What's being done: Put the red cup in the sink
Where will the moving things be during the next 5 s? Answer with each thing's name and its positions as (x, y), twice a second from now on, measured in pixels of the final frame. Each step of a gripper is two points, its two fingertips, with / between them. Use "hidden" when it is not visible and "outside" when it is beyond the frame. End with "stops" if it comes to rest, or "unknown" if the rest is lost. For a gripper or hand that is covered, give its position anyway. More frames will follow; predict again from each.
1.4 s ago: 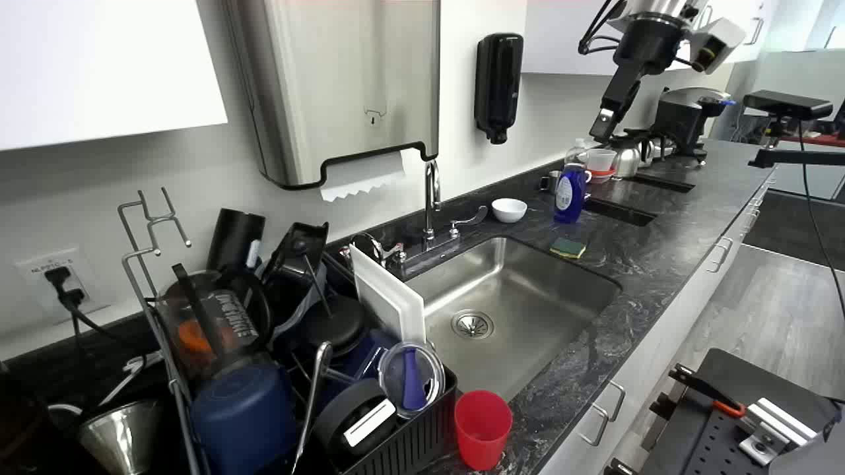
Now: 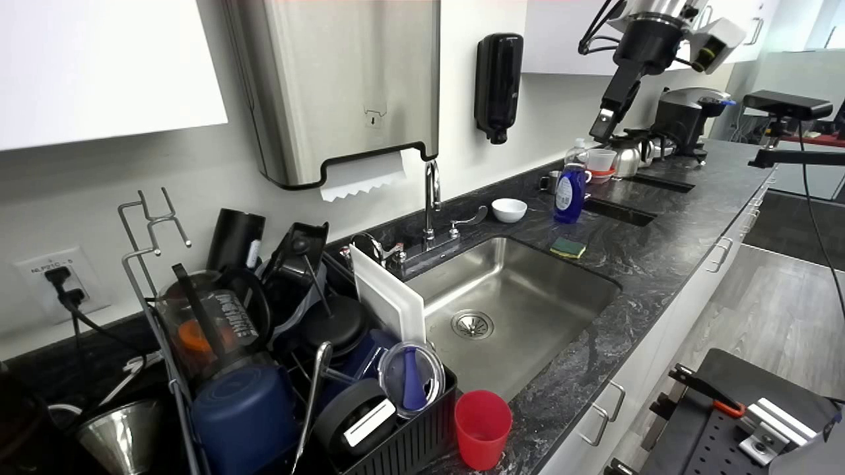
gripper: (599, 143)/(596, 138) (596, 145)/(593, 140) (582, 178)/(583, 178) (571, 217)/(576, 224) (551, 239)/(556, 250) (532, 243)/(531, 259) (518, 257)/(516, 276) (518, 257)/(516, 276) (525, 284)/(525, 306) (517, 314)/(515, 339) (504, 350)/(503, 381)

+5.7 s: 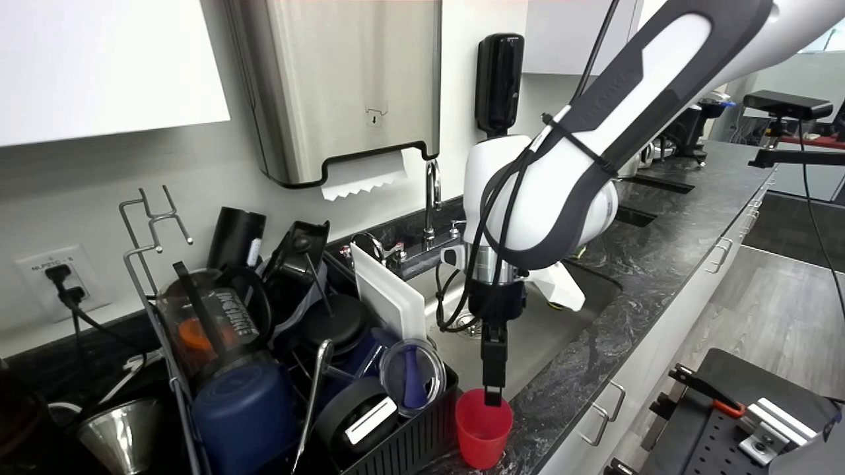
red plastic cup: (483, 429) (483, 429) (482, 422) (480, 416) (495, 376) (514, 329) (497, 320) (478, 314) (458, 307) (468, 316) (477, 332)
gripper: (493, 367)/(493, 403) (482, 377)/(482, 412) (477, 394)/(477, 410) (478, 396)/(478, 398) (492, 366)/(492, 367) (513, 312)/(513, 314) (517, 275)/(516, 276) (482, 280)/(482, 281) (465, 297)/(465, 297) (475, 305)/(474, 305) (484, 322)/(483, 322)

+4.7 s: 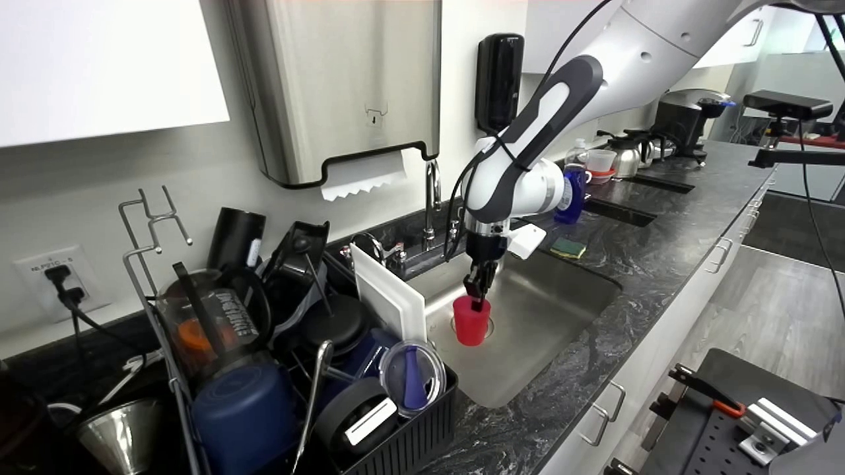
red plastic cup: (471, 321) (480, 338) (477, 343) (478, 352) (473, 355) (470, 360) stops
gripper: (477, 310)/(477, 310) (486, 327)/(485, 328) (482, 332)/(481, 333) (482, 341)/(482, 342) (478, 344)/(477, 345) (474, 348)/(474, 349) (476, 345)/(471, 357) (466, 327)/(455, 351) (480, 319)/(469, 344) (513, 292)/(504, 314) (533, 270)/(523, 289)

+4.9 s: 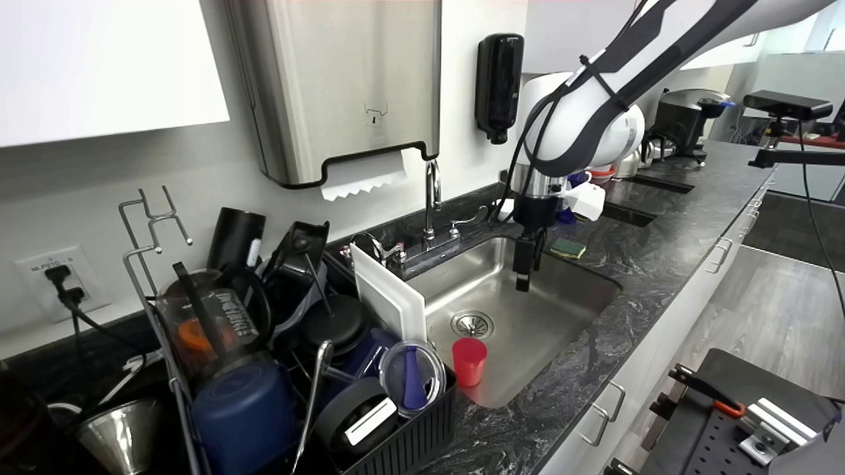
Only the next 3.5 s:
gripper: (532, 272)/(522, 291) (536, 268)/(525, 286) (534, 268)/(522, 286) (522, 258)/(507, 274) (541, 247)/(524, 261) (556, 241)/(539, 254) stops

